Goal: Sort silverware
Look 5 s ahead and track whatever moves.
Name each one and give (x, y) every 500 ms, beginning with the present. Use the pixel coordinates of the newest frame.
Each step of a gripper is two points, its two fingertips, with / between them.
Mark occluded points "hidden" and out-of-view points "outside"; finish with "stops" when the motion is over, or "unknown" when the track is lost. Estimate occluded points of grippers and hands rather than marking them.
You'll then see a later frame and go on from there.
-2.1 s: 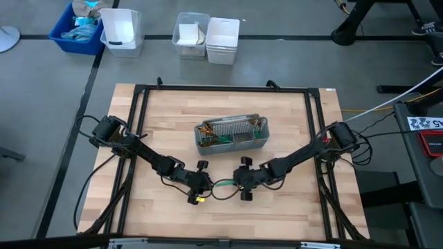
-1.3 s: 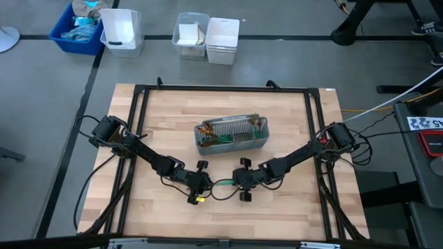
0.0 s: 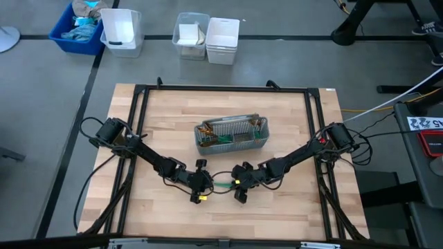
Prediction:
gold spoon with green handle: (215, 184) (214, 184) (212, 183) (211, 183) (209, 173) (204, 150) (205, 135) (210, 130) (216, 135) stops
robot's left gripper: (213, 181)/(213, 186) (213, 180)/(213, 185) (213, 182)/(213, 184) (213, 183)/(213, 183) (211, 183)/(211, 184) (218, 152)/(218, 153) (209, 121)/(208, 121) (213, 128)/(212, 128) (222, 129)/(218, 131) (195, 117)/(195, 123) (163, 122)/(163, 128)
robot's right gripper: (231, 190)/(233, 186) (229, 190)/(231, 187) (227, 191)/(229, 188) (227, 189)/(229, 186) (233, 183)/(235, 179) (259, 160)/(260, 156) (271, 163)/(272, 158) (269, 164)/(270, 159) (269, 164)/(269, 159) (273, 152)/(274, 147) (285, 134)/(287, 129)

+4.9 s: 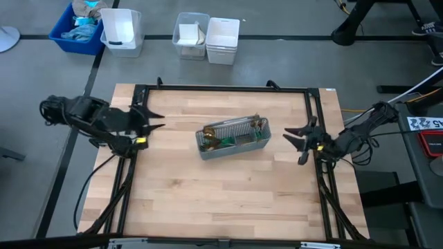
robot's left gripper: (165, 117)/(166, 123) (168, 131)/(168, 137) (168, 128)/(169, 133) (172, 129)/(173, 134) stops
robot's right gripper: (283, 135)/(284, 130) (289, 137)/(289, 132) (281, 148)/(281, 144) (275, 149)/(275, 145) (271, 148)/(272, 144) (272, 147)/(273, 142) (273, 147)/(273, 142) (276, 145)/(277, 140) stops

